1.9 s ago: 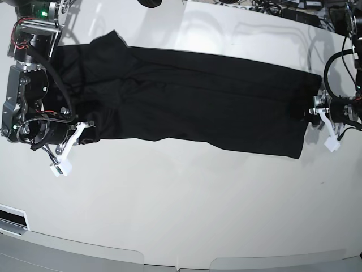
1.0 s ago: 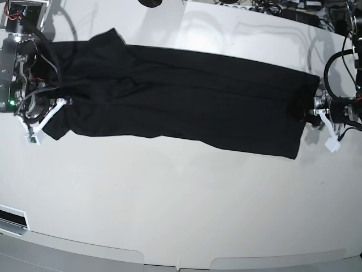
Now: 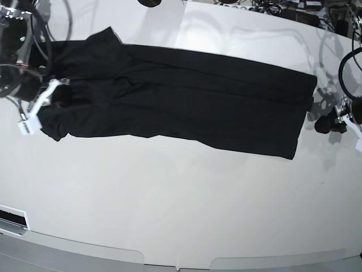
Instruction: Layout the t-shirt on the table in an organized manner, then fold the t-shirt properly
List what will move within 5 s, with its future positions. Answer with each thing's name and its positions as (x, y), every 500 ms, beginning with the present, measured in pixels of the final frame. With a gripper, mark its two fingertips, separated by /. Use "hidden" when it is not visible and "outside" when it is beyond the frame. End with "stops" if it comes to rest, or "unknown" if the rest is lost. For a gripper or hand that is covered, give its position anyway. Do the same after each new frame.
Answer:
black t-shirt: (169, 95) (169, 95) (169, 95) (179, 96) (195, 97) (210, 99) (192, 100) (176, 98) stops
robot's left gripper: (330, 125)/(322, 129) (337, 123)/(327, 125) (320, 126)/(309, 127) (301, 116)/(291, 117) (299, 120)/(298, 120) (334, 125)/(333, 125) (290, 140)/(289, 140) (244, 125)/(241, 124) (240, 131)/(237, 131) (195, 115)/(194, 115) (254, 179)/(254, 179)
robot's right gripper: (72, 106)/(71, 106) (81, 92)/(80, 93) (82, 90)/(81, 91) (84, 91)/(84, 91) (93, 100)/(92, 100) (97, 112)/(94, 114) (102, 116)/(99, 117) (105, 116)/(102, 117) (89, 153)/(80, 157) (86, 149)/(77, 153) (86, 149)/(77, 153)

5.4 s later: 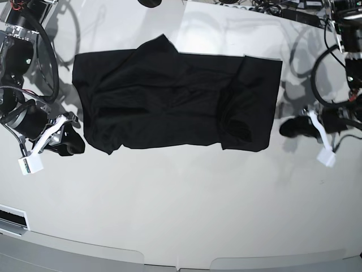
robot's left gripper: (289, 133)/(289, 133) (252, 120)/(252, 120) (205, 125)/(205, 125) (271, 142)/(271, 142) (266, 103)/(258, 100) (245, 96)/(235, 90) (239, 114)/(239, 113) (279, 134)/(279, 133) (283, 133)/(282, 133) stops
robot's right gripper: (86, 149)/(77, 152) (86, 149)/(77, 152) (87, 146)/(77, 150) (86, 149)/(77, 152) (86, 148)/(77, 151) (86, 148)/(77, 151) (60, 167)/(51, 170) (52, 105)/(40, 101) (99, 91)/(90, 88) (102, 102)/(93, 98) (115, 105)/(111, 104)

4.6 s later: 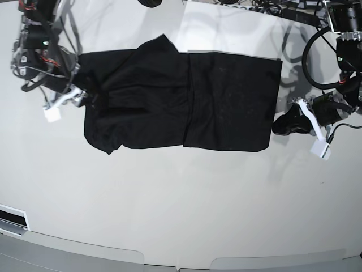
black t-shirt: (177, 98) (181, 98) (143, 99) (120, 111) (154, 104) (175, 92) (178, 90) (178, 90) (182, 94) (193, 99) (192, 98)
robot's left gripper: (282, 131)/(282, 131) (282, 131)/(282, 131) (282, 131)/(282, 131) (282, 131)/(282, 131) (282, 131)/(282, 131) (283, 131)/(282, 131) (239, 121)/(238, 120) (211, 116)/(203, 99) (244, 145)/(243, 145) (289, 166)/(272, 155) (238, 131)/(238, 131)
robot's right gripper: (110, 104)/(101, 101) (115, 105)/(114, 104) (70, 119)/(68, 119) (95, 134)/(93, 135) (190, 108)/(187, 111) (199, 101)/(178, 131) (158, 105)/(135, 131) (127, 111)/(102, 131) (127, 112)/(102, 132) (127, 113)/(103, 133) (134, 153)/(133, 154)

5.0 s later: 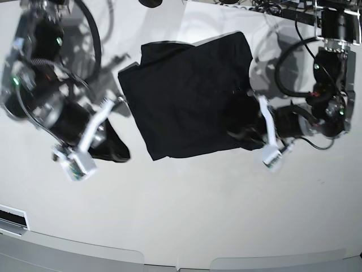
black t-shirt: (192, 98) (192, 98) (192, 98) (186, 110) (172, 121) (181, 116) (191, 110) (190, 109) (190, 109) (190, 109) (187, 108)
robot's left gripper: (238, 131)/(238, 131) (203, 70)/(203, 69) (211, 53)/(211, 53) (225, 95)/(225, 95) (235, 158)/(235, 157) (250, 161)/(249, 161) (249, 157)/(249, 157) (245, 146)/(244, 145) (273, 138)/(272, 138) (264, 134)/(264, 134) (232, 155)/(231, 155)
robot's right gripper: (134, 153)/(133, 154) (160, 159)/(160, 160) (179, 148)/(179, 149) (148, 128)/(147, 128) (120, 133)/(119, 133) (115, 117)/(114, 117) (139, 60)/(138, 61) (122, 92)/(122, 92) (90, 98)/(90, 98) (93, 86)/(92, 87) (92, 89)/(92, 89)

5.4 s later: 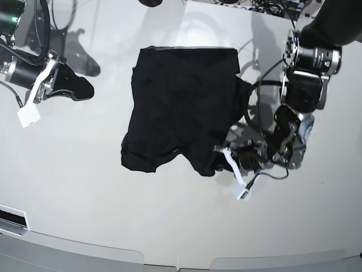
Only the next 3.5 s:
robot's left gripper: (221, 166)/(220, 166) (246, 183)/(246, 182) (255, 119)/(255, 118) (277, 41)/(277, 41) outside outside outside (236, 1)/(235, 1)
robot's right gripper: (92, 96)/(91, 96) (66, 124)/(66, 124) (57, 75)/(57, 75) (51, 14)/(50, 14) outside outside outside outside

